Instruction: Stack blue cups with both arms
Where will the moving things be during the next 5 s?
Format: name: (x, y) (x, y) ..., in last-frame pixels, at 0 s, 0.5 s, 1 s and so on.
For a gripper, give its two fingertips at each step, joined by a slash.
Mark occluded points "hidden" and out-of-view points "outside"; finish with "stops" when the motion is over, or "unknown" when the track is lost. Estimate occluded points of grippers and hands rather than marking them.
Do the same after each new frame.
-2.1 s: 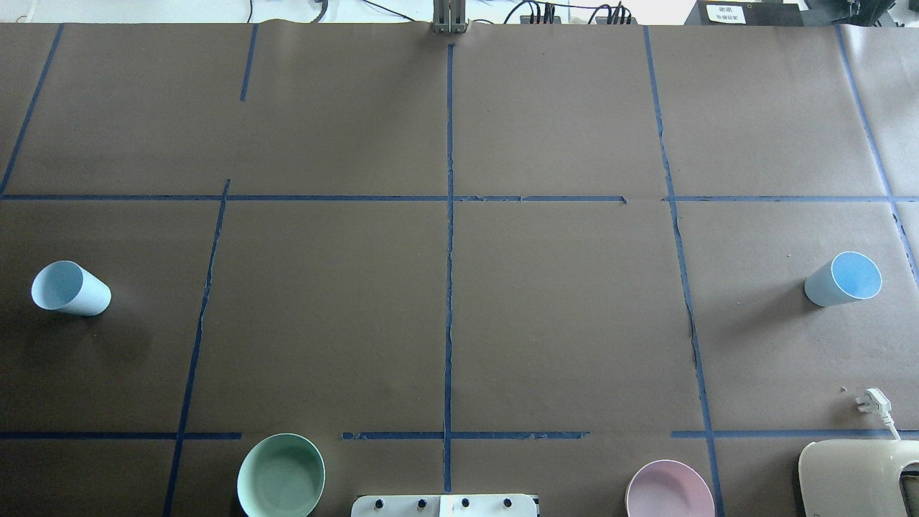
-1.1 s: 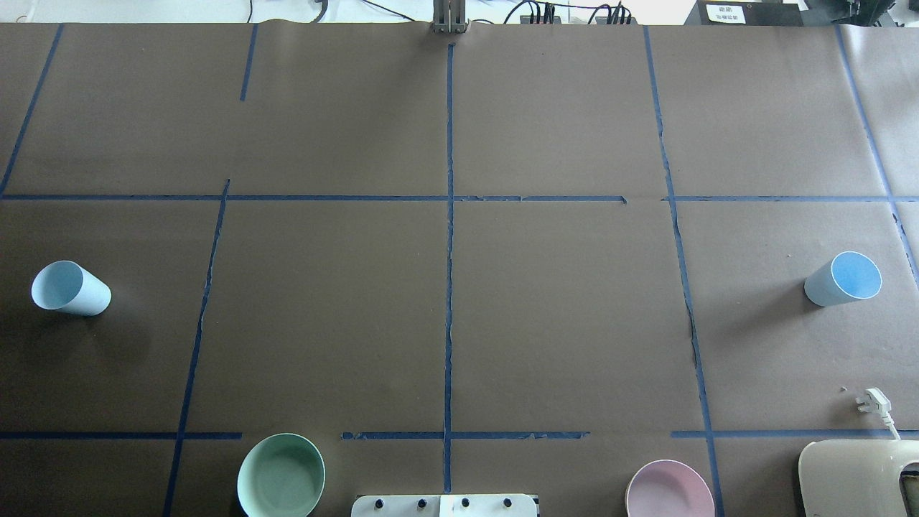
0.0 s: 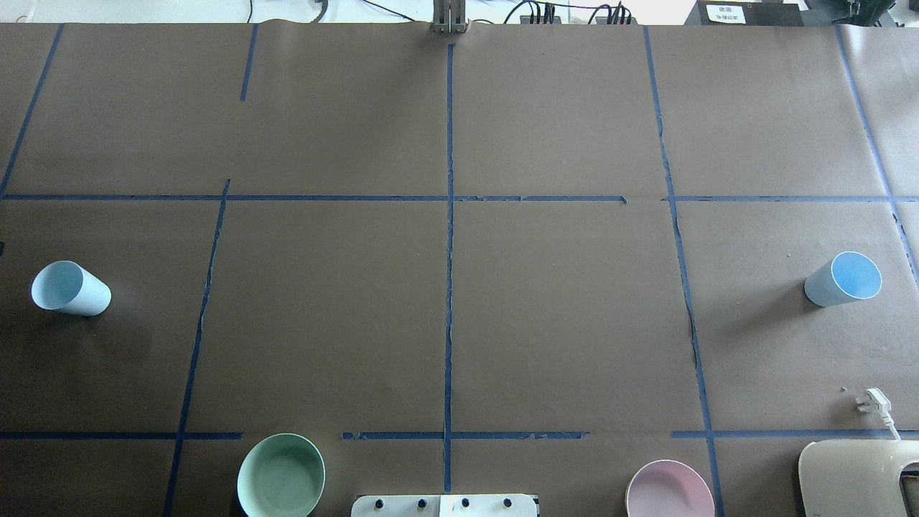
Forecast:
pale blue cup: (70, 289) (70, 289) (70, 289) (87, 282) (165, 260) (312, 227) (418, 243) (448, 256) stops
robot's left gripper: outside/(18, 255) (12, 283)/(66, 283) (31, 297)/(74, 297) (64, 295)/(66, 295) (139, 252)/(141, 252) (303, 235)/(305, 235) (423, 253)/(425, 253) (419, 266)/(446, 263) (357, 247)/(415, 245) (161, 208)/(220, 222) outside

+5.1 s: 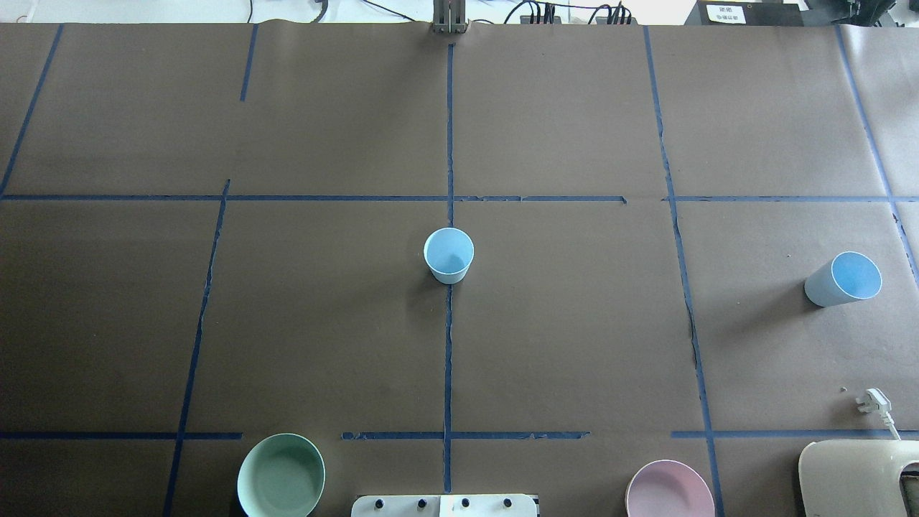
blue cup: (843, 279) (843, 279) (843, 279) (843, 279) (843, 279) (801, 257) (670, 239) (522, 226) (466, 242) (448, 248) (448, 251)
robot's right gripper: outside outside (889, 261)/outside (867, 274)/(917, 271) (861, 285)/(894, 283) (840, 260)/(841, 260) (693, 224)/(694, 224) (540, 232)/(542, 233) (481, 252)/(483, 253) (476, 246)/(478, 247) (459, 233)/(501, 245)

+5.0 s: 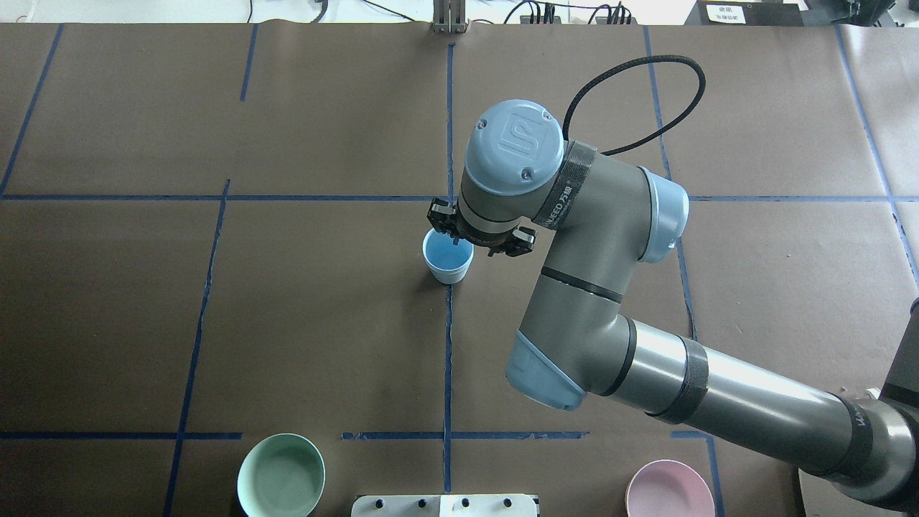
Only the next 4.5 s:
robot's right gripper: (460, 234)/(498, 246) (527, 206)/(586, 214) (773, 199)/(830, 189) outside outside outside outside stops

